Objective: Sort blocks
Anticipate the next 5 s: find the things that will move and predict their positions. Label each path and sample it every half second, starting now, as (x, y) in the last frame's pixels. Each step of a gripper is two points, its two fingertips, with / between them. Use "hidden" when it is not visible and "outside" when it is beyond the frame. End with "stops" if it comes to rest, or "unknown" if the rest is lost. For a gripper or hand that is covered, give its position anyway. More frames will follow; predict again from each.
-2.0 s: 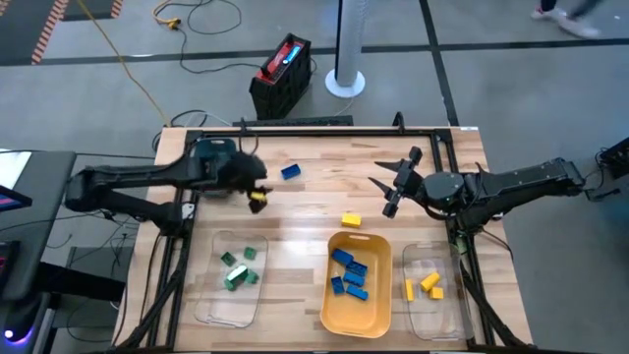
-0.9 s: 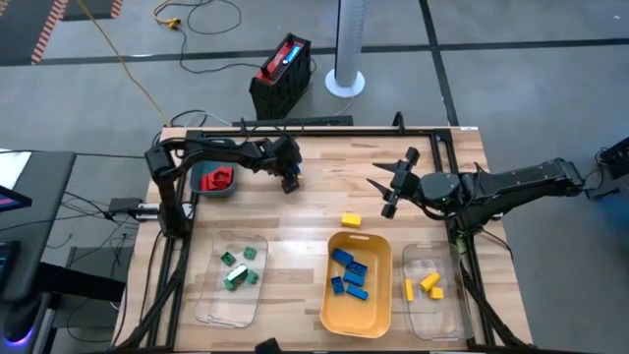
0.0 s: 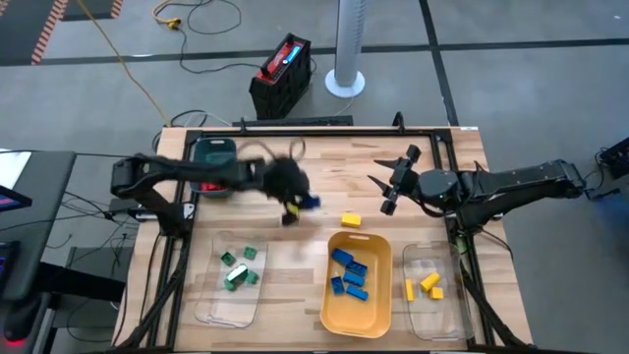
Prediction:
blue brick: (309, 203) (332, 243) (353, 263) (365, 255) (347, 273) (341, 278) stops
yellow brick: (351, 220) (351, 220) (351, 220) (351, 220) (351, 220) (351, 220) (351, 220) (351, 220) (352, 219) (353, 218) (376, 231)
orange plastic bin: (357, 284) (357, 284) (357, 285) (363, 279) (336, 284) (328, 286) stops
blue brick: (342, 257) (342, 257) hidden hidden (320, 263) stops
blue brick: (357, 268) (357, 268) (357, 268) (361, 263) (340, 295) (334, 304) stops
blue brick: (354, 279) (354, 279) (354, 279) (366, 272) (341, 306) (334, 315) stops
blue brick: (337, 285) (337, 285) (338, 286) (349, 283) (321, 300) (313, 306) stops
blue brick: (357, 292) (357, 292) (357, 292) (369, 286) (330, 314) (319, 322) stops
robot's left gripper: (312, 198)/(312, 206) (332, 241)/(331, 250) (352, 256)/(350, 265) (355, 253)/(350, 269) (351, 254)/(347, 268) (347, 255)/(343, 268) (331, 234)/(329, 248) (298, 204)/(300, 218) (290, 198)/(293, 211) stops
robot's right gripper: (368, 176)/(374, 163) (375, 173)/(382, 160) (386, 174)/(392, 161) (386, 174)/(392, 161) (385, 176)/(391, 162) (385, 176)/(391, 163) (369, 201)/(373, 188) (359, 219)/(361, 206) (356, 228)/(359, 211) (355, 222)/(356, 215) (379, 214)/(380, 209)

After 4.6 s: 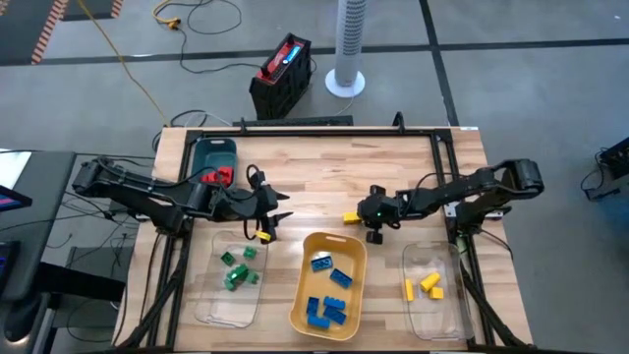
yellow brick: (353, 217) (381, 234) (410, 250) (423, 266) (417, 276) (414, 273) stops
robot's left gripper: (290, 198)/(293, 212) (287, 202)/(289, 215) (286, 202)/(289, 215) (286, 202)/(288, 216) (285, 202)/(288, 215) (286, 202)/(289, 215) (290, 202)/(291, 216) (288, 201)/(289, 215) (270, 181)/(272, 193) (261, 178)/(264, 186) (259, 176)/(262, 184)
robot's right gripper: (357, 220)/(358, 215) (388, 218)/(389, 212) (418, 252)/(417, 245) (433, 271)/(434, 264) (428, 280)/(430, 273) (423, 279)/(428, 265) (414, 257)/(416, 244) (409, 202)/(412, 194) (409, 191)/(410, 189) (415, 174)/(415, 174) (407, 176)/(407, 176)

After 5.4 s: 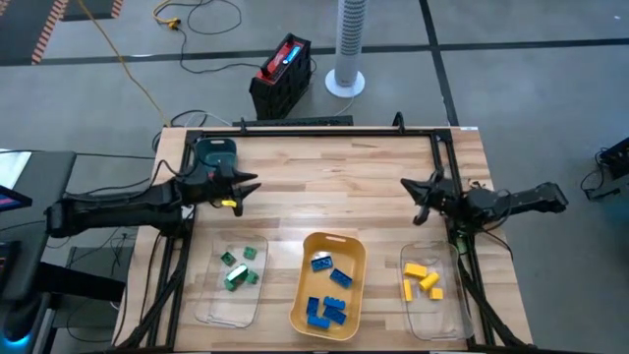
robot's left gripper: (259, 175)/(261, 183) (257, 192)/(259, 200) (245, 193)/(247, 201) stops

